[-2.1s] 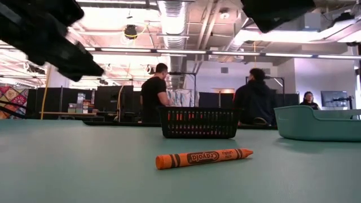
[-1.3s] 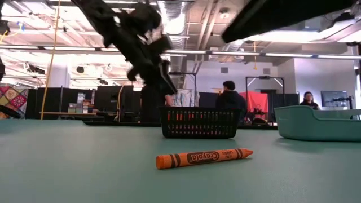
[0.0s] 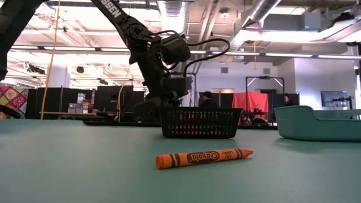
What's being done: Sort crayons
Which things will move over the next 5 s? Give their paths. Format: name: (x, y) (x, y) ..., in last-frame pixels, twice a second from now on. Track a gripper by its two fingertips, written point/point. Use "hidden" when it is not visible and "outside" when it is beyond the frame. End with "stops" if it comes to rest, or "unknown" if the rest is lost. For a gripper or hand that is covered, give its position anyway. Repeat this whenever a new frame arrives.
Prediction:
orange crayon: (203, 158) (203, 158) (188, 157) (175, 157) stops
grey crayon: hidden (170, 131) (152, 130) (143, 110) (175, 71) (210, 59) hidden hidden hidden hidden hidden
black plastic basket: (200, 122) (200, 122) (194, 122) (190, 122) stops
robot's left gripper: (178, 129)/(174, 132) (165, 134)/(161, 136) (131, 138)/(131, 138) (138, 117)/(138, 117) (172, 66)/(172, 66) (246, 62)/(246, 62) (303, 95)/(303, 95) (279, 98)/(286, 97) (170, 45)/(171, 46) (107, 67)/(100, 63) (78, 60)/(61, 50)
robot's right gripper: outside outside outside outside outside outside outside outside outside (201, 37)/(180, 51) (178, 80)/(168, 87)

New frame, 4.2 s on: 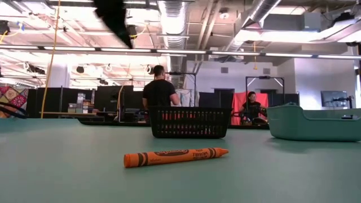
orange crayon: (175, 157) (175, 157) (175, 157) (175, 157) (163, 154) (192, 61) (196, 58) (191, 83) (189, 110) (191, 133) (191, 133)
robot's left gripper: (138, 47)/(138, 48) (86, 60)/(70, 49) (84, 62)/(68, 53) (90, 63)/(73, 56) (91, 64)/(75, 57) (91, 64)/(75, 56) (91, 64)/(75, 57) (91, 65)/(76, 57) (90, 69)/(74, 61) (90, 69)/(74, 60) (88, 60)/(70, 49)
robot's right gripper: outside (177, 73)/(167, 82) (190, 104)/(178, 106) (203, 136)/(191, 133) (192, 194)/(188, 188) (207, 81)/(207, 81) (202, 23)/(202, 23) (188, 83)/(188, 83) (184, 96)/(185, 97) (182, 93)/(187, 97) (188, 49)/(192, 54)

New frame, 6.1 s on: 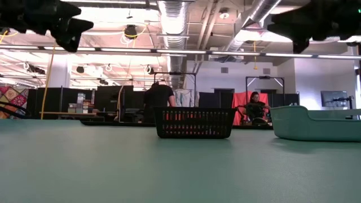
robot's left gripper: (92, 24)/(82, 13) (88, 39)/(78, 28) (89, 41)/(79, 31) (91, 39)/(83, 29) (96, 34)/(90, 27) (97, 38)/(92, 31) (92, 58)/(86, 53) (92, 62)/(85, 57) stops
robot's right gripper: (271, 17)/(267, 24) (275, 32)/(270, 38) (280, 56)/(276, 60) (285, 53)/(281, 55) (284, 49)/(280, 50) (284, 58)/(280, 61) stops

